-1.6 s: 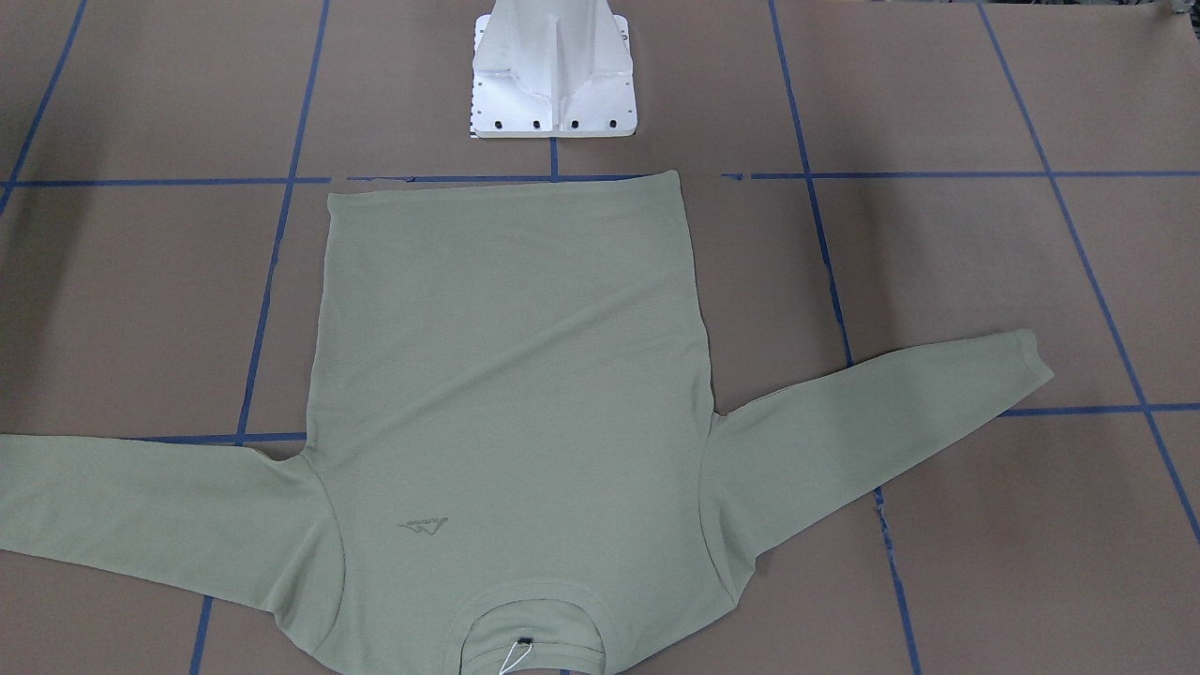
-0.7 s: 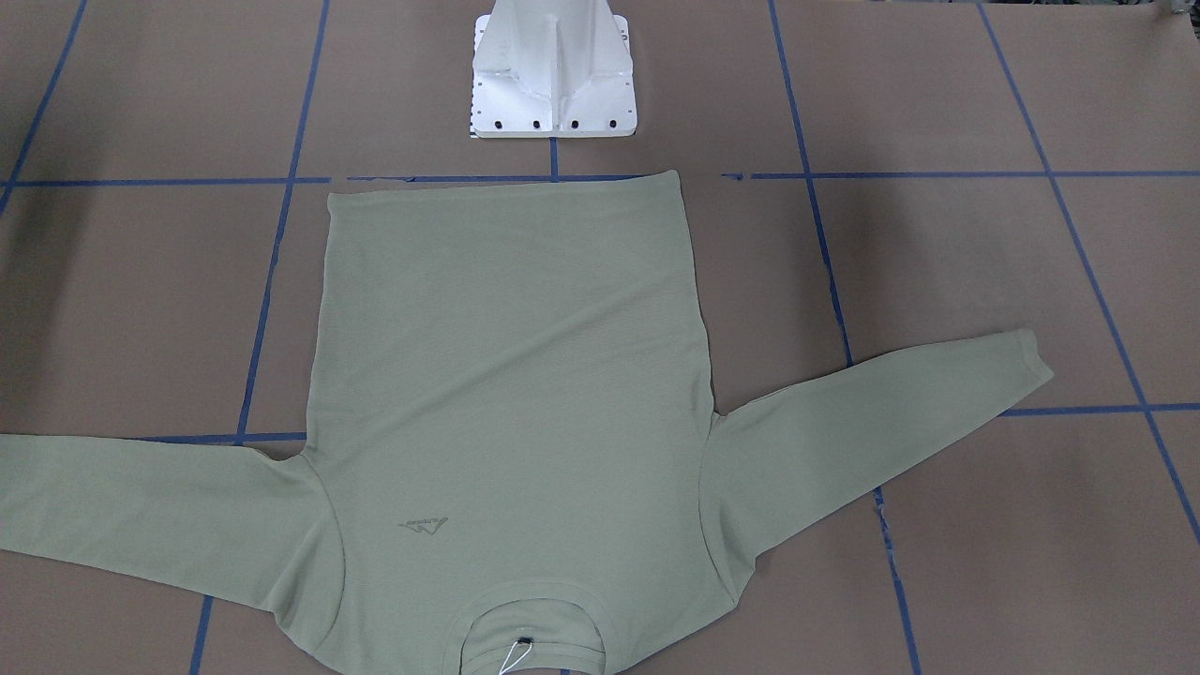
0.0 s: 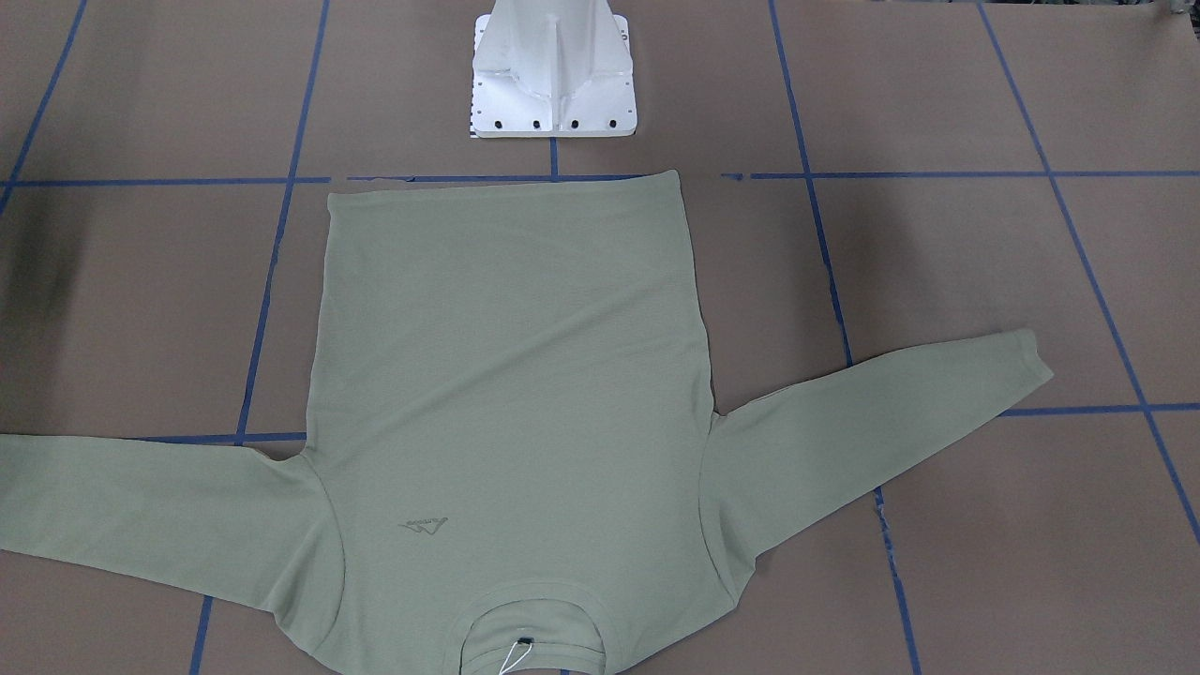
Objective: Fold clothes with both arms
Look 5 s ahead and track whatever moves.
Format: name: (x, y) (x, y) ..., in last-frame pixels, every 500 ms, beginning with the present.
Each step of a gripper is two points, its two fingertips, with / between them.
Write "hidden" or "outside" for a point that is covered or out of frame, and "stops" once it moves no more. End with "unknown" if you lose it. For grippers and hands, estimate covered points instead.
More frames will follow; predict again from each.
green long-sleeve shirt: (510, 443) (510, 443) (510, 443) (510, 443) (510, 443) (510, 443) (510, 443) (514, 442) (522, 441) (530, 439) (542, 437)
robot's right gripper: outside outside outside outside outside outside outside outside outside (153, 469)/(152, 469) (392, 444)/(390, 445)

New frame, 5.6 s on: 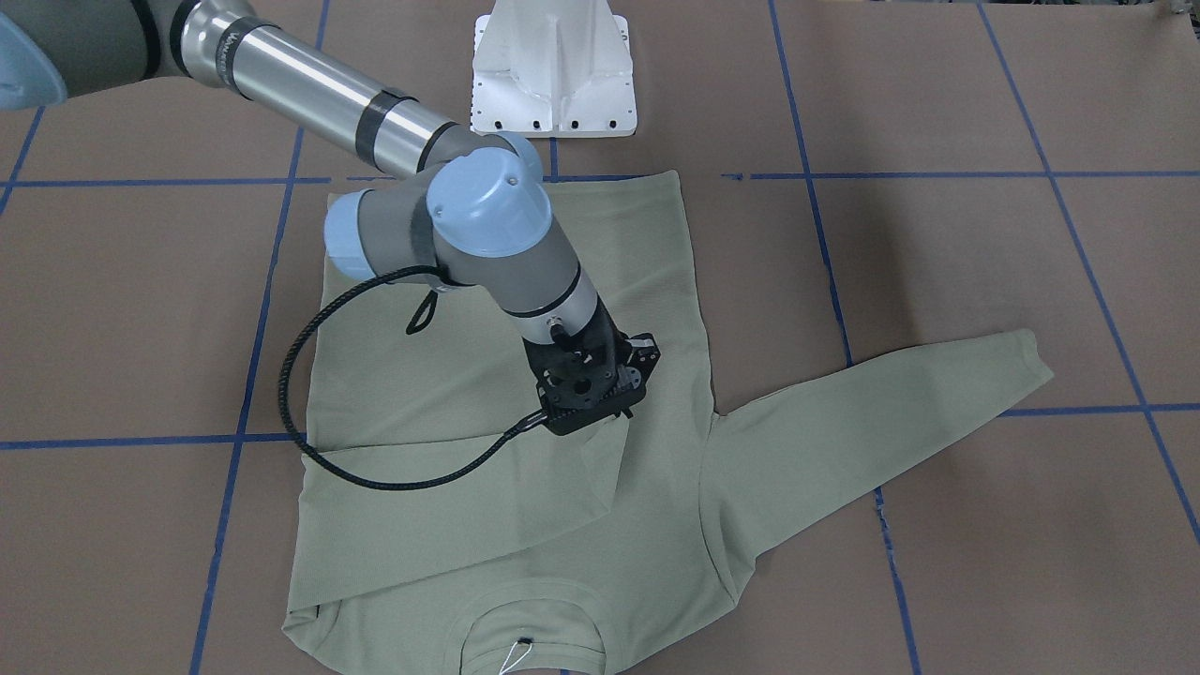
robot's left gripper: outside outside outside outside outside/(1195, 339) (1119, 347)/(1060, 348) (1063, 349)/(1012, 360) (1059, 348)/(1009, 362) (1052, 348)/(1006, 361) (1038, 353)/(1011, 361) (1028, 354)/(1011, 360)
robot's right gripper: (624, 414)/(622, 415) (663, 392)/(662, 393) (693, 370)/(689, 372) (737, 337)/(698, 357) (721, 337)/(655, 364) (574, 350)/(499, 365) (390, 367)/(307, 383) (324, 358)/(240, 378) stops

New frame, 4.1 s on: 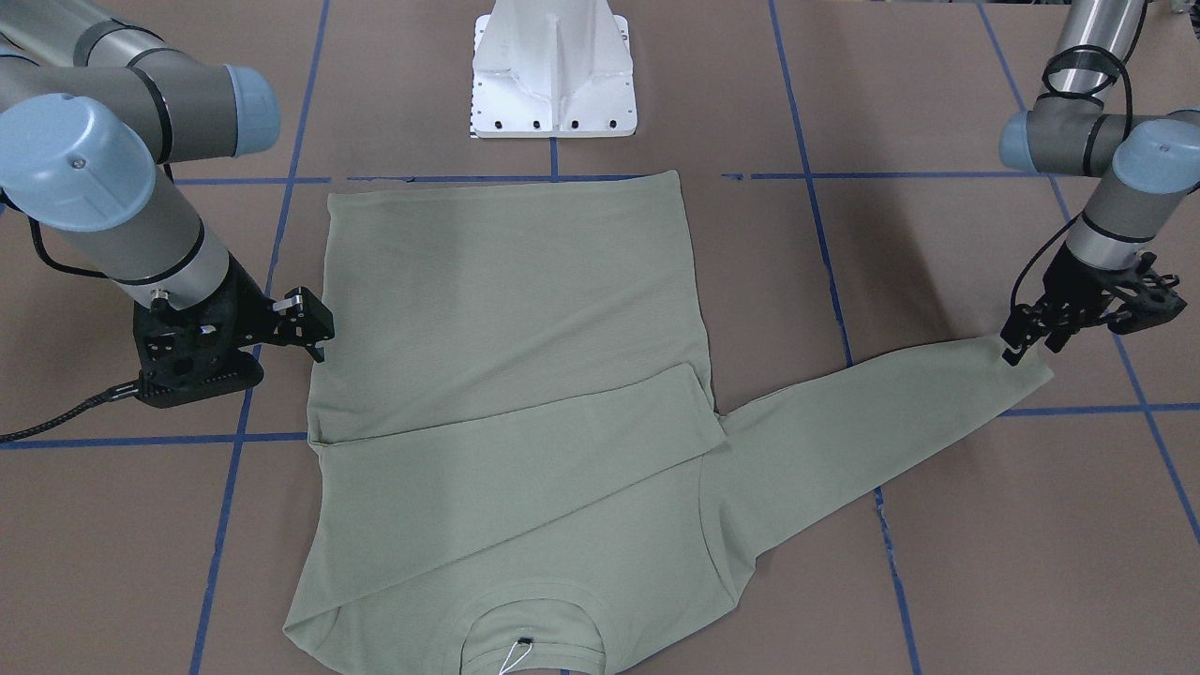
green long-sleeve shirt: (559, 433) (559, 433) (559, 433) (559, 433) (549, 434) (539, 435) (527, 436) (518, 436) stops
robot's left gripper: (1051, 349)/(1007, 361) (1035, 353)/(1010, 361) (1024, 355)/(1013, 359) (1011, 354)/(1010, 354) (948, 371)/(947, 371) (859, 410)/(858, 411) (682, 453)/(680, 454) (457, 379)/(455, 379) (437, 399)/(435, 399) (375, 336)/(369, 338) (428, 335)/(362, 351)
robot's right gripper: (319, 356)/(235, 376) (320, 354)/(236, 375) (320, 353)/(236, 373) (310, 348)/(227, 368) (268, 323)/(184, 341) (221, 306)/(137, 320) (180, 302)/(97, 316) (168, 303)/(85, 316) (167, 304)/(84, 316) (169, 311)/(87, 323) (177, 312)/(94, 325)

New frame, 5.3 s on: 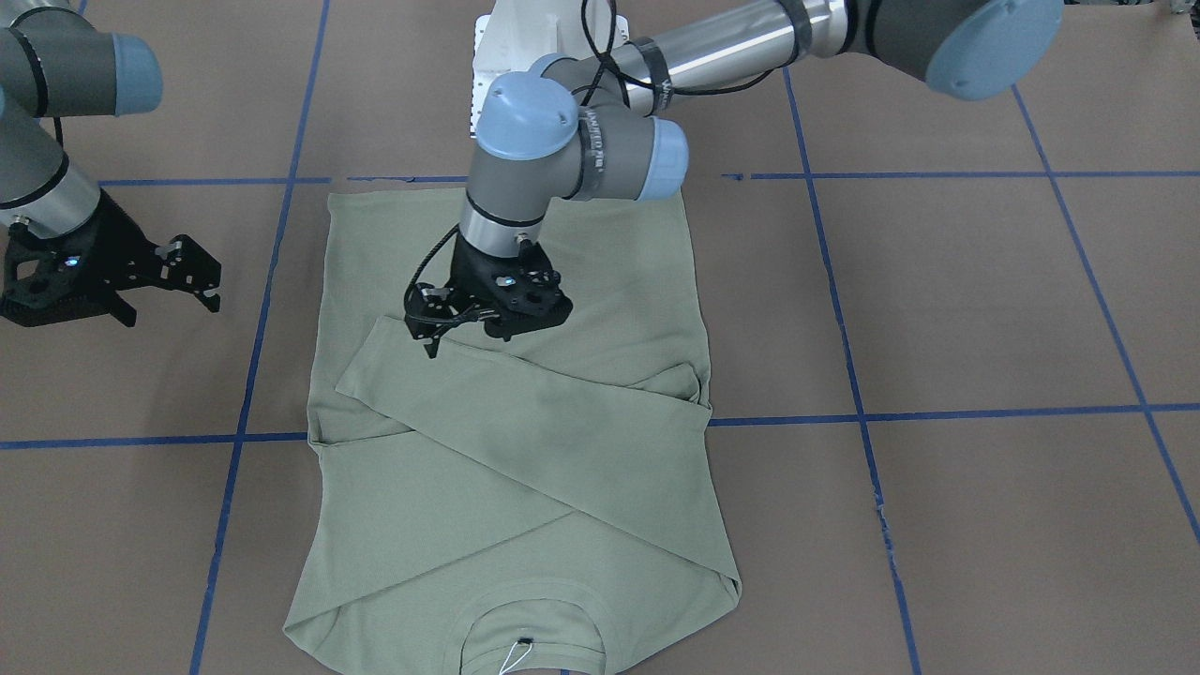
robot's left gripper: (504, 338)/(436, 352) (667, 290)/(600, 292) (729, 241)/(662, 238) (732, 236)/(664, 232) (732, 236)/(665, 231) (736, 237)/(669, 233) (740, 239)/(673, 236) (737, 225)/(675, 229) (693, 173)/(640, 185) (691, 178)/(645, 193) (683, 183)/(654, 192)
robot's right gripper: (217, 307)/(140, 320) (341, 253)/(274, 259) (368, 205)/(307, 207) (362, 195)/(303, 197) (365, 200)/(309, 201) (356, 204)/(324, 205) (342, 204)/(341, 204) (351, 195)/(349, 195) (360, 183)/(358, 183) stops

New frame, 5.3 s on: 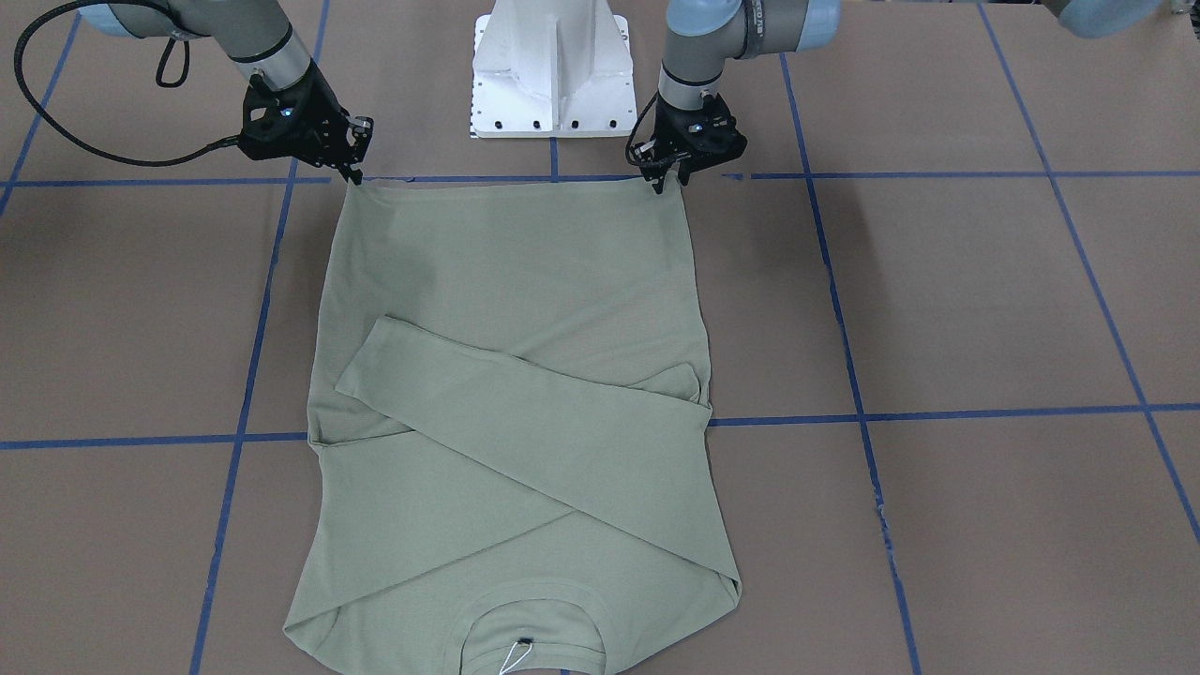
green long-sleeve shirt: (514, 435) (514, 435) (515, 433) (515, 430) (534, 357) (541, 298) (545, 316) (548, 351) (551, 385) stops
robot's left gripper: (681, 184)/(657, 192) (684, 186)/(659, 194) (670, 188)/(669, 189) (675, 154)/(674, 155) (690, 64)/(689, 64) (694, 31)/(693, 31) (713, 95)/(712, 95) (763, 185)/(762, 185) (781, 286)/(779, 286) (793, 370)/(792, 370) (783, 402)/(782, 402)
robot's right gripper: (358, 183)/(356, 183) (358, 183)/(356, 183) (357, 184)/(355, 184) (353, 169)/(351, 169) (352, 98)/(351, 98) (345, 50)/(343, 50) (353, 131)/(352, 131) (356, 239)/(354, 239) (363, 338)/(361, 338) (344, 396)/(341, 396) (352, 435)/(350, 434)

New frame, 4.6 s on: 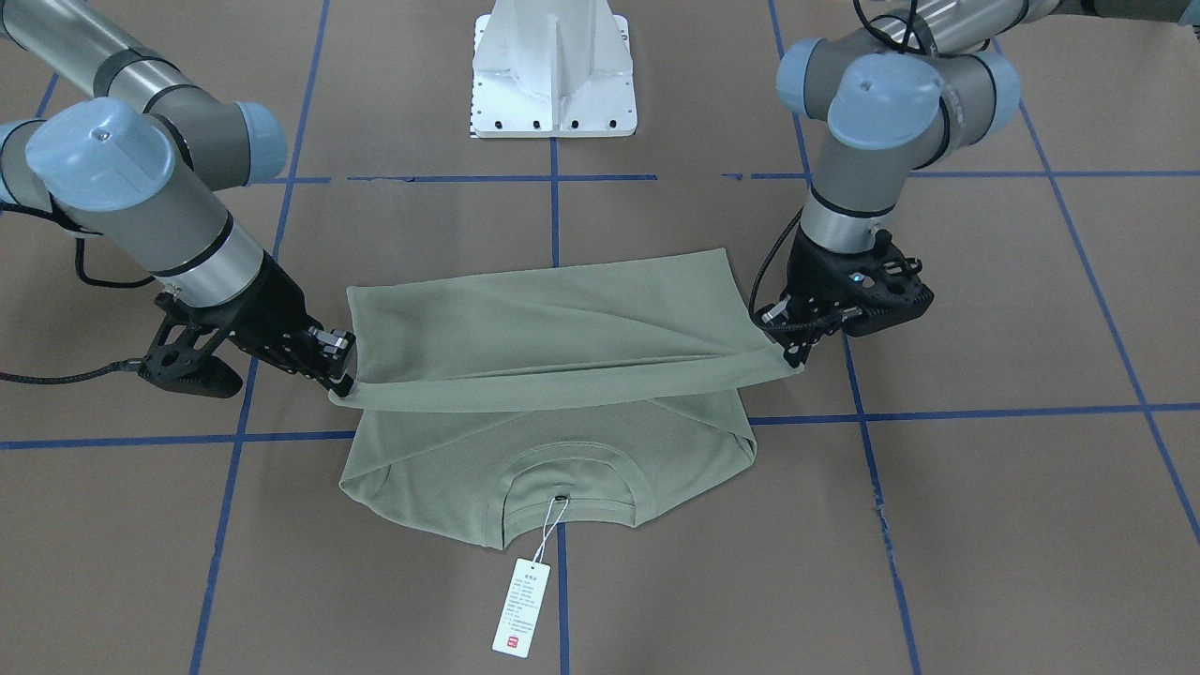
robot's left gripper: (790, 384)/(788, 385) (781, 412)/(780, 412) (781, 440)/(780, 440) (781, 443)/(780, 444) (785, 441)/(771, 446) (809, 425)/(748, 448) (802, 418)/(739, 438) (798, 414)/(734, 434) (798, 413)/(734, 433) (795, 411)/(731, 430) (791, 408)/(726, 426)
robot's right gripper: (339, 409)/(337, 409) (356, 441)/(354, 441) (337, 466)/(335, 465) (345, 470)/(343, 470) (377, 456)/(372, 456) (390, 450)/(336, 446) (390, 358)/(327, 359) (382, 314)/(322, 317) (386, 309)/(335, 312) (367, 310)/(354, 311) (354, 301)/(353, 301)

